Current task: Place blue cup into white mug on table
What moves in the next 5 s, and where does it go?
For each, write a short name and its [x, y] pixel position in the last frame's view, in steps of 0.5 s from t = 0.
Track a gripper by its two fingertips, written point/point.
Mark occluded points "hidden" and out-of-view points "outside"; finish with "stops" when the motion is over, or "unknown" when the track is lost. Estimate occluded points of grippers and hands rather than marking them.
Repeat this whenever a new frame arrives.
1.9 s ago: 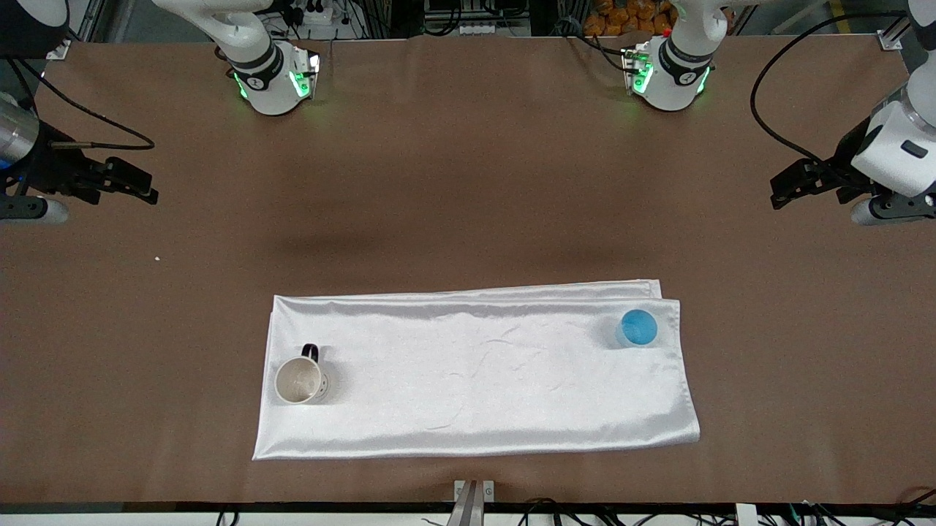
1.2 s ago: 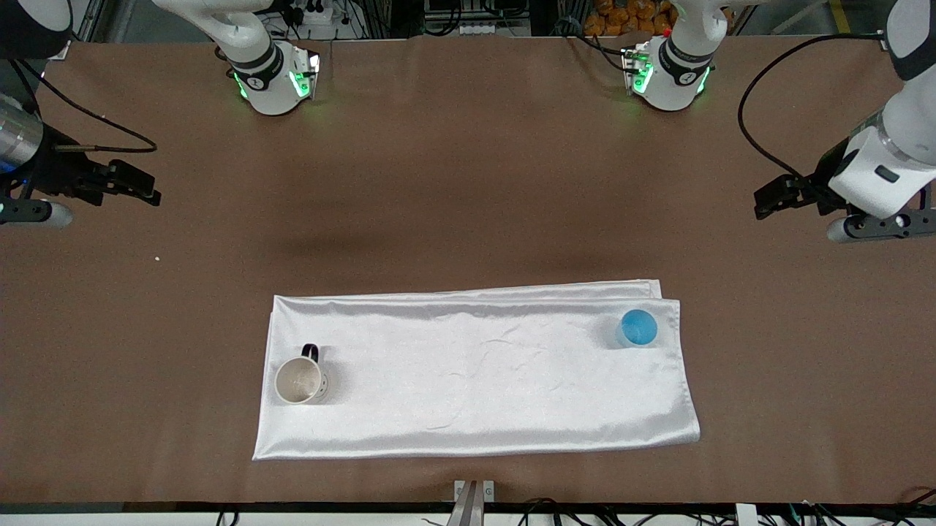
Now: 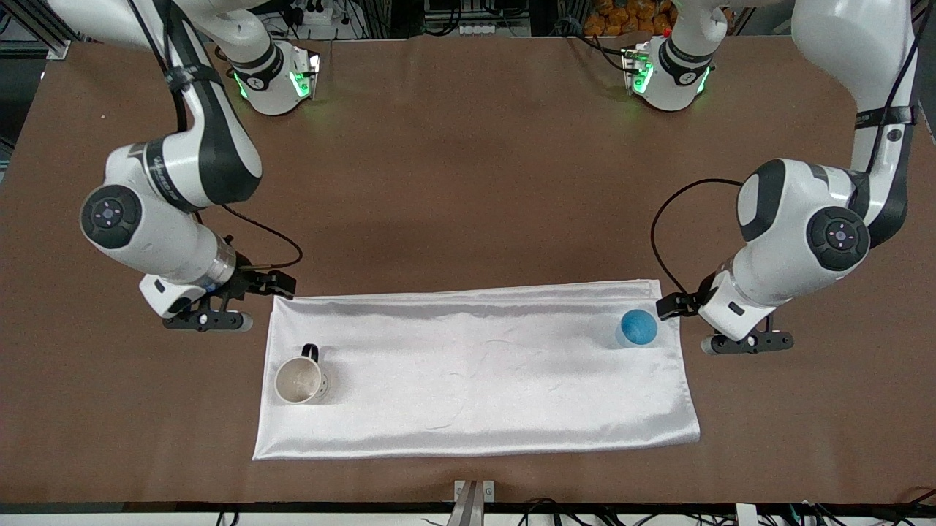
white mug with black handle: [301, 378] [301, 378] [301, 378] [301, 378] [297, 389] [297, 393] [326, 362] [347, 307] [394, 260] [436, 230] [453, 221]
robot's left gripper: [663, 317]/[708, 314] [646, 333]/[689, 330] [638, 334]/[679, 331] [634, 333]/[673, 330] [635, 333]/[672, 330] [639, 333]/[663, 331] [649, 332]/[650, 332] [651, 334]/[653, 334] [658, 337]/[660, 337] [664, 334]/[666, 334] [661, 329]/[663, 329]
robot's right gripper: [244, 295]/[289, 295] [266, 327]/[307, 328] [276, 347]/[316, 348] [283, 361]/[321, 362] [297, 369]/[311, 369] [305, 372]/[308, 372] [334, 338]/[338, 338] [353, 284]/[357, 284] [405, 239]/[409, 239] [446, 209]/[449, 210] [460, 203]/[463, 203]

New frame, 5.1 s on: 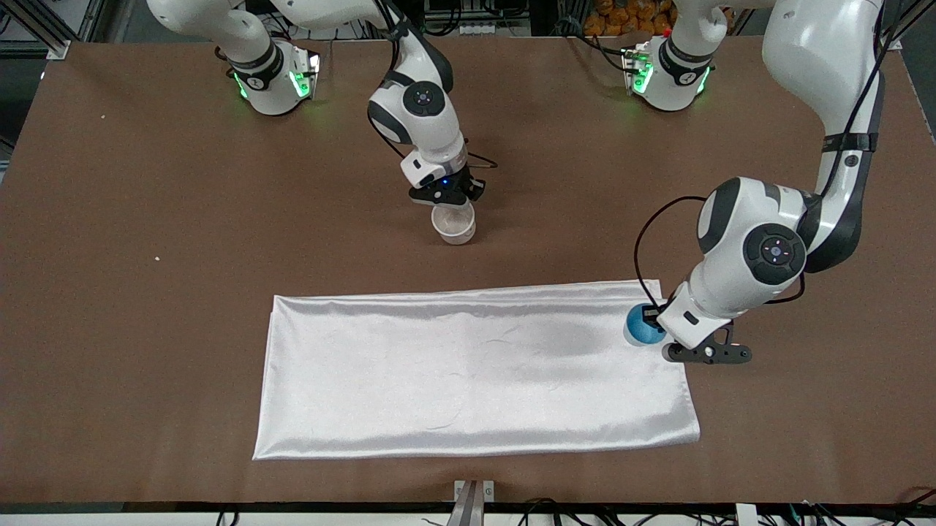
blue cup: [643, 326] [630, 320] [592, 307] [562, 295] [532, 281] [498, 262] [472, 241] [455, 224] [453, 223] [453, 225] hidden
robot's left gripper: [660, 328]/[662, 328] [646, 322]/[647, 322] [608, 309]/[610, 309] [577, 295]/[579, 295] [554, 283]/[556, 283] [514, 257]/[516, 257] [489, 237]/[491, 237] [470, 219]/[471, 219] [466, 215]/[468, 215] [453, 222]/[477, 217] [458, 240]/[502, 231]
robot's right gripper: [462, 202]/[465, 203] [458, 207]/[477, 212] [424, 206]/[462, 218] [274, 297]/[317, 304] [199, 321]/[243, 322] [205, 304]/[247, 304] [201, 270]/[244, 270] [206, 258]/[247, 257] [206, 249]/[247, 249] [194, 249]/[236, 247] [182, 247]/[226, 245]

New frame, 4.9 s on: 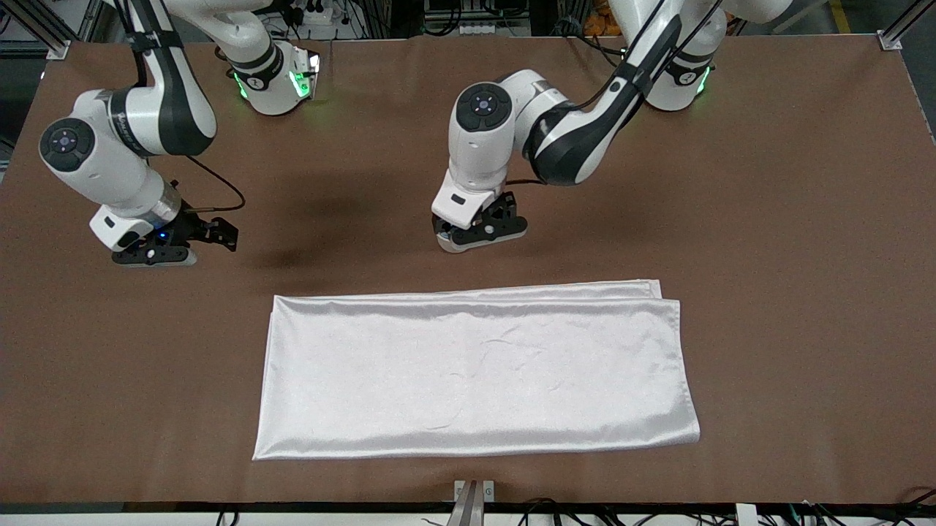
robot's left gripper: [450, 235]/[493, 226] [515, 256]/[565, 249] [596, 268]/[650, 261] [678, 260]/[738, 261] [734, 247]/[796, 252] [756, 235]/[818, 240] [762, 227]/[823, 230] [758, 215]/[817, 219] [751, 204]/[809, 207] [756, 203]/[815, 204] [762, 204]/[821, 205]
robot's right gripper: [189, 249]/[232, 247] [132, 230]/[184, 227] [99, 201]/[157, 197] stops

